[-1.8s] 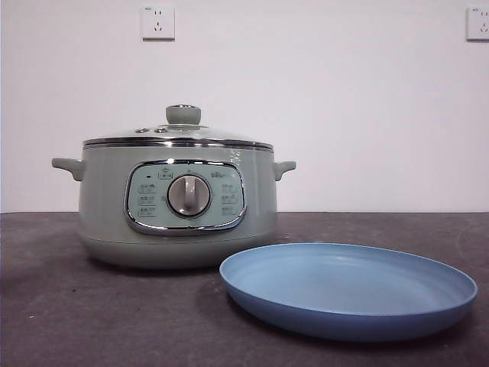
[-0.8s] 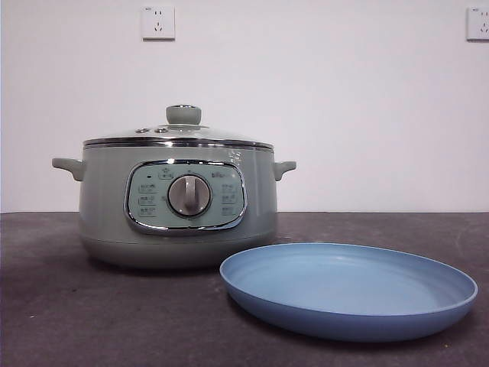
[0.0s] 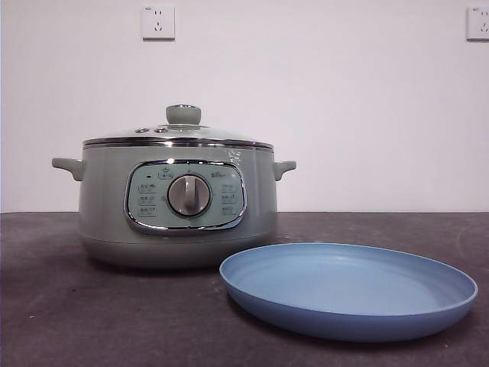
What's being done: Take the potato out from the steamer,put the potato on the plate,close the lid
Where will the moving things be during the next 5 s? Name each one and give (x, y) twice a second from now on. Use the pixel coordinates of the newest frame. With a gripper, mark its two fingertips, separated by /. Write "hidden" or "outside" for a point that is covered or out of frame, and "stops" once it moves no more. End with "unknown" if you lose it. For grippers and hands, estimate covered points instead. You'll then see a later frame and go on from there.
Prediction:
glass lid with knob: (179, 132) (179, 132) (179, 132) (179, 132) (179, 132) (179, 132) (179, 132) (164, 103) (125, 31) hidden hidden
left gripper: outside outside (102, 35)/(136, 17) (157, 88)/(201, 67) (170, 119)/(215, 107) (171, 126)/(209, 118) (175, 124)/(202, 119) (158, 90)/(185, 85) (115, 6)/(141, 0) outside outside
right gripper: outside outside outside outside outside outside outside outside (397, 0)/(426, 21) (249, 11)/(298, 60) (169, 99)/(234, 132)

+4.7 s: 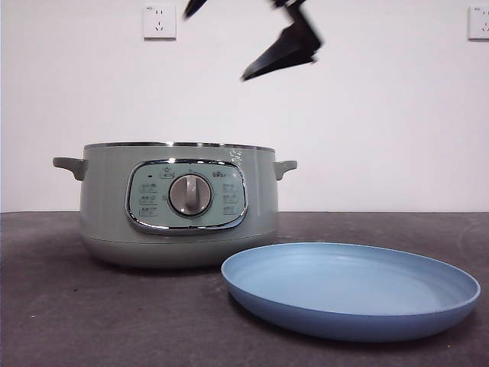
glass lid with knob: hidden hidden hidden hidden hidden hidden hidden (134, 20) (161, 84) (177, 124) (179, 132)
orange-brown potato: hidden hidden hidden (261, 1) (313, 0) (339, 143) (338, 250) (335, 265) stops
left gripper: outside outside outside outside outside outside outside outside (163, 81)/(192, 76) (173, 114)/(201, 110) (176, 123)/(202, 119)
right gripper: (185, 18)/(242, 79) (156, 167)/(227, 178) (176, 183)/(210, 186) outside outside (298, 214)/(358, 208) (297, 239)/(353, 233) (294, 200)/(364, 205) (358, 34)/(437, 65) outside outside

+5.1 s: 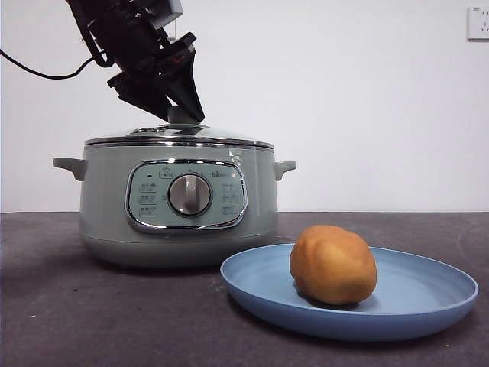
left gripper: (176, 124)/(202, 120) (173, 125)/(204, 119) (165, 113)/(205, 102) (155, 74)/(198, 56) (125, 26)/(164, 0) outside outside outside outside outside outside

